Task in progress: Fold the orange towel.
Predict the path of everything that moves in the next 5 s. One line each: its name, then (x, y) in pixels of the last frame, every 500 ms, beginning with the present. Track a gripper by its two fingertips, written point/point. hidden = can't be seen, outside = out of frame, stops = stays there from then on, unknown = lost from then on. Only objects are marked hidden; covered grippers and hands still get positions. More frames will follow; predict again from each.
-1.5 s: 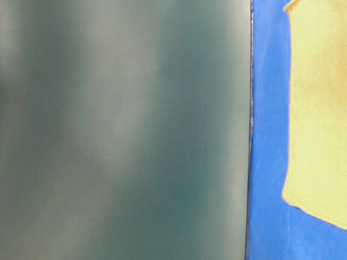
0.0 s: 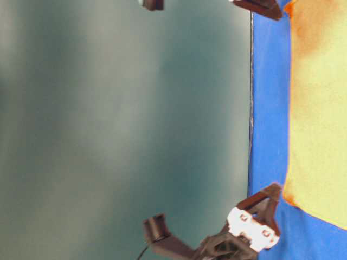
orange towel: (319, 108) (319, 109) (320, 110) (304, 110) (310, 113) (336, 123) (344, 119) stops
left gripper: (280, 187)/(275, 185) (287, 190)/(284, 188) (295, 193)/(292, 191) (262, 193)/(259, 191) (282, 207)/(278, 203) (336, 241)/(332, 236) (346, 252)/(346, 248) (346, 245)/(346, 240) (345, 232)/(335, 227) (342, 216)/(316, 211) (345, 220)/(325, 212)
right gripper: (281, 17)/(278, 18) (287, 14)/(284, 16) (292, 12)/(289, 14) (264, 9)/(261, 11) outside outside outside outside outside outside outside

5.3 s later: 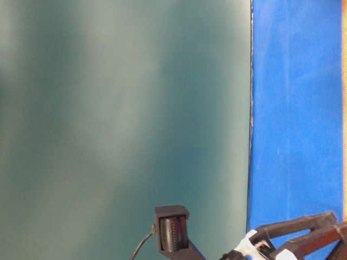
orange towel: (345, 115) (345, 114) (344, 114) (313, 127) (304, 100) (295, 74) (285, 56) (287, 36) (300, 44) (310, 53) (310, 65)
left gripper: (346, 225)/(334, 216) (346, 227)/(346, 224) (346, 228)/(346, 225) (290, 231)/(285, 225) (274, 156)/(268, 150) (257, 81)/(250, 76) (246, 20)/(239, 15) (247, 0)/(239, 0) (303, 27)/(297, 24) (346, 57)/(343, 51) (346, 90)/(346, 82)
right gripper: outside outside outside outside outside outside (203, 100)/(200, 101) (203, 79)/(200, 80) (219, 92)/(216, 94) (234, 106)/(231, 108) (240, 116)/(237, 119)

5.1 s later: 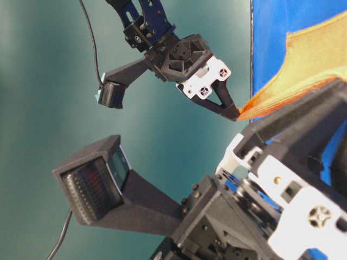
orange towel: (310, 66) (316, 84) (316, 89) (316, 90) (316, 90) (316, 90) (316, 90) (316, 92) (314, 94) (304, 94) (294, 94)
left gripper: (346, 92)/(346, 82) (346, 95)/(327, 91) (233, 226)/(220, 199) outside outside (218, 172)/(213, 169) (273, 146)/(268, 143) (289, 139)/(285, 136) (289, 141)/(286, 138) (266, 141)/(262, 139) (246, 144)/(242, 141)
right gripper: (239, 116)/(235, 119) (245, 119)/(239, 120) (200, 65)/(195, 66) outside outside (223, 24)/(219, 26) (275, 45)/(271, 47) (292, 53)/(289, 55) (290, 57)/(287, 59) (267, 60)/(264, 62) (249, 52)/(245, 55)

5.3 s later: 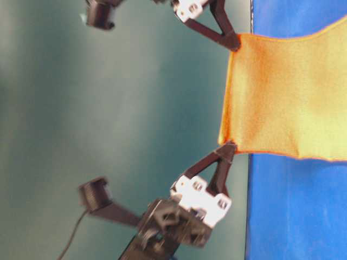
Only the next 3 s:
orange towel: (288, 95) (302, 92) (331, 88) stops
left gripper: (235, 145)/(230, 142) (274, 155)/(270, 152) (346, 164)/(346, 160) (343, 170)/(324, 161) (272, 199)/(248, 189) (159, 242)/(152, 237) outside
right gripper: (239, 48)/(235, 50) (276, 26)/(272, 29) (346, 13)/(346, 16) (342, 8)/(329, 15) (337, 5)/(315, 15) outside outside

